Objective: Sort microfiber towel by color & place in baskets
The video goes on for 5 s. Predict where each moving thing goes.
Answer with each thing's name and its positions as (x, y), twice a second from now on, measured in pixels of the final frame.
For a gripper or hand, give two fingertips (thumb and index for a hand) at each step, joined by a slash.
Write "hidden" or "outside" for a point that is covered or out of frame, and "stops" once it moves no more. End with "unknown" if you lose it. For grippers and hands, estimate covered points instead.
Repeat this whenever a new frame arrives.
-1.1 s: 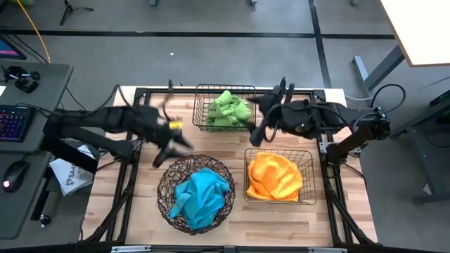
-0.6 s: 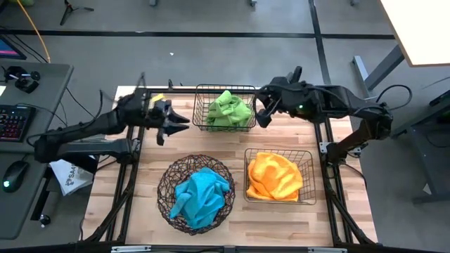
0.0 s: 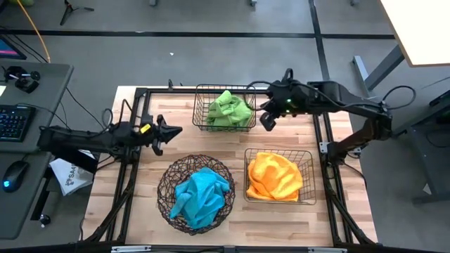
robot's left gripper: (182, 129)/(182, 129) (181, 130)/(181, 130) (182, 131)/(182, 131) (182, 131)/(182, 131) (182, 131)/(182, 131) (178, 130)/(178, 130) (169, 126)/(169, 126) stops
robot's right gripper: (260, 107)/(260, 107) (284, 118)/(284, 118) (291, 131)/(291, 131) (288, 142)/(288, 142) (282, 144)/(282, 144) stops

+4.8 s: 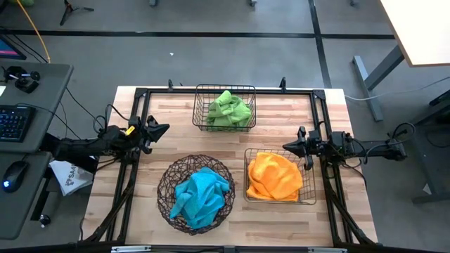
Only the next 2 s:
human hand: outside (2, 246)/(27, 239) (11, 190)/(39, 183) (0, 171)/(9, 161) (0, 172)/(12, 162)

